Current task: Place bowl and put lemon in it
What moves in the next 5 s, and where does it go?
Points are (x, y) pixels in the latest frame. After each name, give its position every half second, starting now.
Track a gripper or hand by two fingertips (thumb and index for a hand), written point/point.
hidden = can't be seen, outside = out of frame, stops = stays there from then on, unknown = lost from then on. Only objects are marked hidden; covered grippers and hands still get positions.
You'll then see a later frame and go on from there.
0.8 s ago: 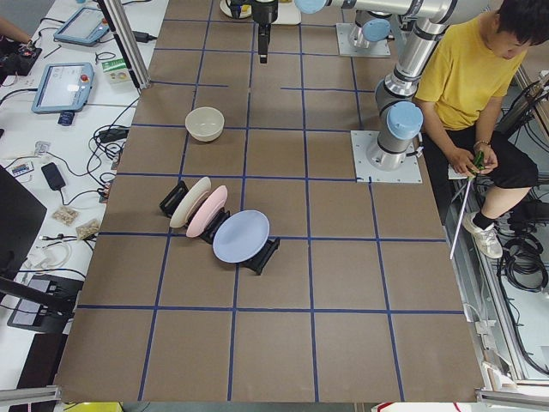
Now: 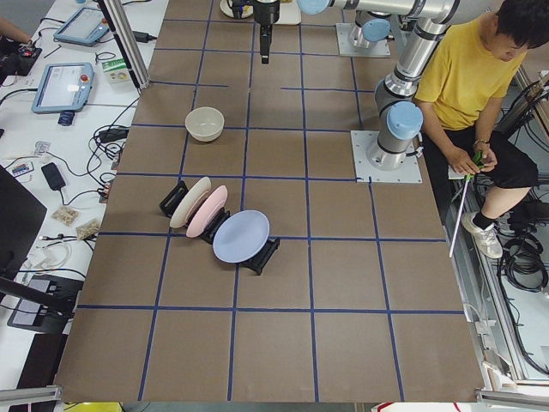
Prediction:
cream bowl: (204, 124) (204, 124) (204, 124) (204, 124) (205, 122) (206, 121) (210, 114) (228, 83) (236, 76) (241, 77) (244, 78)
yellow lemon: (242, 4) hidden hidden (242, 4) (242, 4) (242, 4) (242, 4) hidden hidden hidden (244, 20)
right gripper (near arm): (265, 64)/(265, 59) (242, 84)/(241, 78) (222, 107)/(220, 101) (206, 136)/(203, 130) (201, 143)/(198, 138) (202, 138)/(200, 135) (206, 130)/(204, 127) (226, 99)/(225, 96) (233, 93)/(232, 90) (237, 94)/(236, 90) (242, 93)/(241, 88)
left gripper (far arm): outside outside outside outside outside outside (242, 6)/(242, 1) outside outside outside (244, 23)/(244, 16)
hand (as seen in image) on the left: (478, 167)/(474, 174) (477, 168)/(474, 175) (477, 168)/(473, 175) (476, 169)/(472, 176) (474, 169)/(471, 176) (473, 169)/(471, 176) (472, 169)/(470, 176) (472, 169)/(470, 176) (468, 169)/(466, 177) (463, 170)/(460, 178) (459, 170)/(455, 179)
hand (as seen in image) on the right: (480, 160)/(480, 170) (479, 160)/(479, 169) (478, 160)/(478, 169) (477, 160)/(478, 169) (480, 151)/(481, 159) (484, 136)/(486, 143) (488, 124)/(491, 130) (490, 126)/(492, 132) (487, 130)/(488, 135) (484, 133)/(483, 139) (479, 142)/(477, 149)

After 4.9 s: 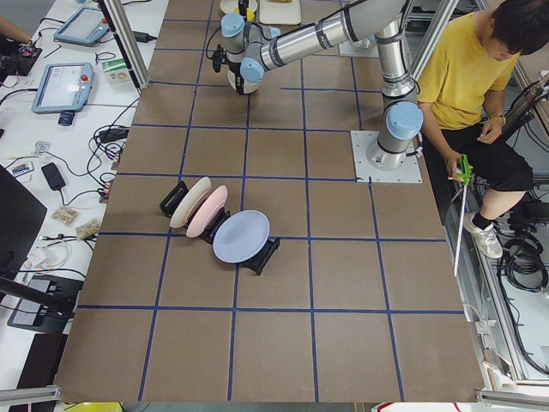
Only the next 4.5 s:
yellow lemon: (244, 14) (244, 35) (244, 55) (244, 72) (244, 76) (245, 78) stops
right gripper (near arm): (240, 94)/(239, 90) (246, 88)/(244, 83) (251, 81)/(250, 75) (257, 72)/(256, 67) (260, 70)/(259, 64) stops
left gripper (far arm): (244, 17)/(244, 10) (244, 39)/(244, 32) (244, 59)/(244, 52) (244, 75)/(244, 69) (244, 78)/(244, 71) (244, 79)/(244, 72) (244, 80)/(244, 72) outside outside outside
hand (as seen in image) on the left: (459, 170)/(456, 179) (460, 169)/(454, 180) (461, 168)/(454, 179) (461, 165)/(454, 174) (461, 162)/(454, 171) (461, 158)/(455, 168) stops
hand (as seen in image) on the right: (481, 136)/(479, 142) (472, 159)/(472, 167) (467, 175)/(467, 185) stops

